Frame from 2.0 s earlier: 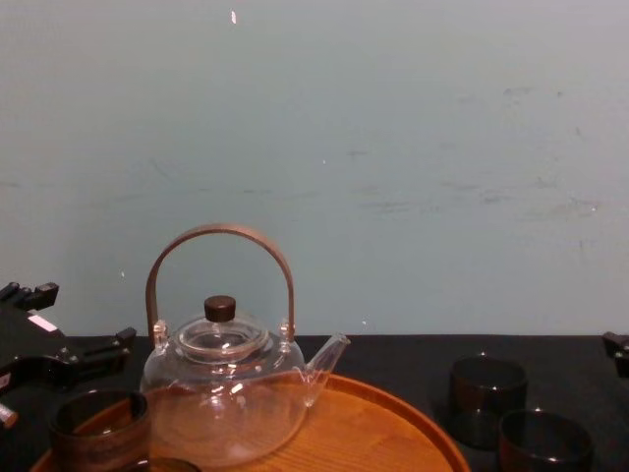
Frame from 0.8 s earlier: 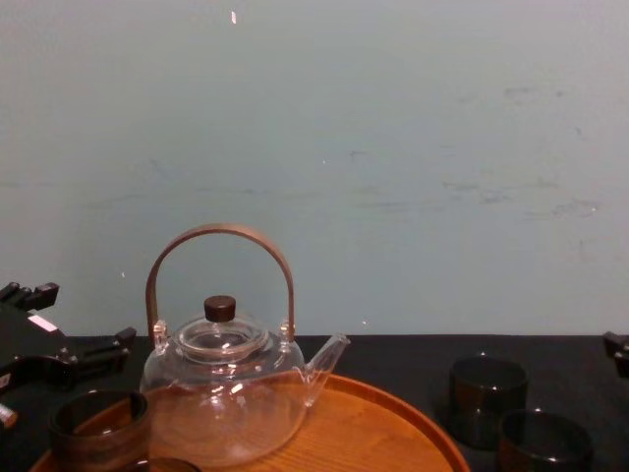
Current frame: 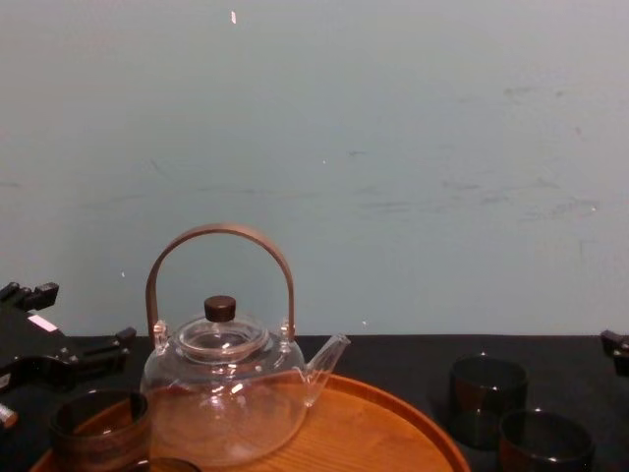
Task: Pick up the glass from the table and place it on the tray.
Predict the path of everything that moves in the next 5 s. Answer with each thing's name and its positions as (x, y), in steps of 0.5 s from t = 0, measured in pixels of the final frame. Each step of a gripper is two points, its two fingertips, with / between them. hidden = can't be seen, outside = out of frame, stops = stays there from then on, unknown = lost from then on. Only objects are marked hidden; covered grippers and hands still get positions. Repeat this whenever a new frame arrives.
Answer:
smoky glass cup: (545, 449) (545, 449) (545, 449) (545, 449) (545, 449) (545, 449) (543, 449) (542, 449) (542, 449) (539, 444) (495, 444)
right gripper: (606, 341)/(627, 314) (577, 355)/(627, 326) (558, 434)/(627, 389) (577, 460)/(627, 414) (552, 465)/(611, 425) (518, 468)/(589, 433) (500, 465)/(568, 432) (495, 463)/(562, 430) (495, 461)/(559, 430) (492, 453)/(556, 421) (449, 452)/(512, 424)

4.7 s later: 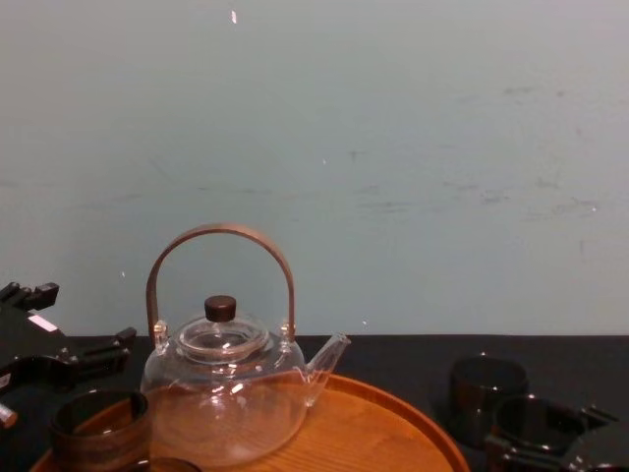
smoky glass cup: (538, 440) (466, 448) (394, 456) (322, 464) (322, 467) stops
right gripper: (490, 447)/(554, 416) (422, 456)/(484, 429) (353, 464)/(414, 442) (285, 470)/(344, 454) (285, 470)/(344, 462) (284, 470)/(345, 470) (302, 465)/(368, 439) (323, 456)/(397, 397) (463, 420)/(534, 375) (531, 402)/(602, 372) (520, 399)/(588, 374)

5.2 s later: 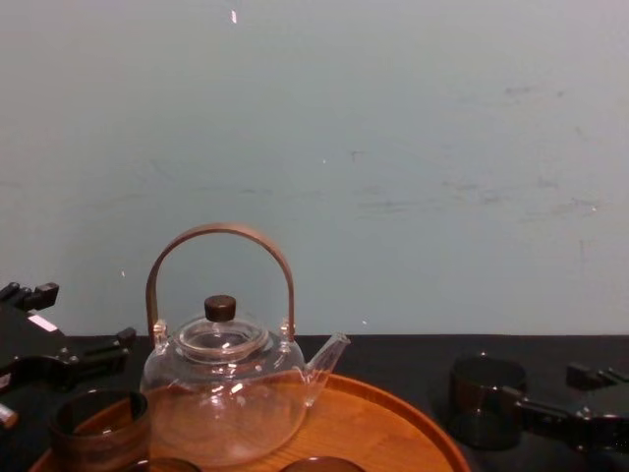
smoky glass cup: (488, 402) (488, 402) (488, 402) (488, 401) (488, 399) (491, 387) (457, 376) (433, 373) (424, 377) (423, 375) (413, 373)
right gripper: (506, 398)/(573, 375) (483, 394)/(547, 369) (464, 389)/(524, 364) (454, 385)/(513, 362) (455, 384)/(512, 361) (456, 374)/(512, 351) (424, 363)/(479, 334) (400, 361)/(455, 328) (390, 365)/(446, 331) (390, 363)/(446, 329) (380, 362)/(435, 328)

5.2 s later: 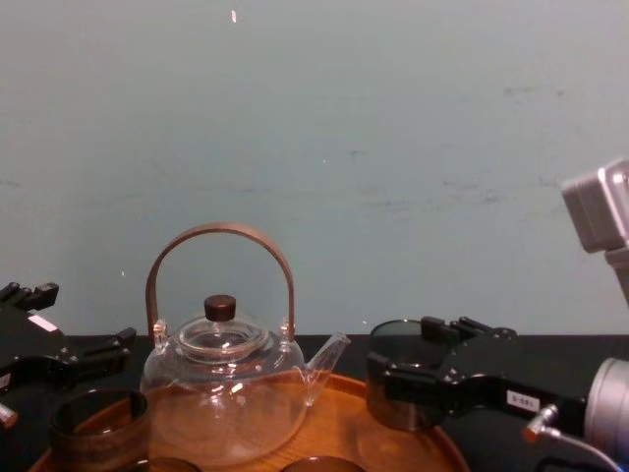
smoky glass cup: (406, 375) (393, 388) (381, 402) (371, 415) (374, 423) (374, 426) stops
right gripper: (372, 364)/(428, 328) (360, 379)/(414, 341) (347, 394)/(401, 354) (337, 408)/(391, 367) (339, 417)/(393, 376) (339, 418)/(395, 376) (338, 420)/(397, 376) (350, 379)/(410, 339) (380, 328)/(441, 291) (418, 313)/(480, 277) (458, 316)/(520, 284)

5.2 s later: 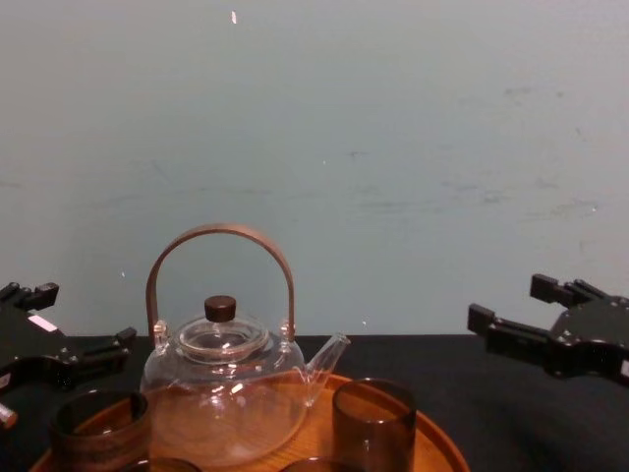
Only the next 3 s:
right gripper: (474, 318)/(537, 286) (505, 331)/(570, 302) (537, 345)/(603, 317) (566, 345)/(622, 318) (584, 349)/(627, 321) stops

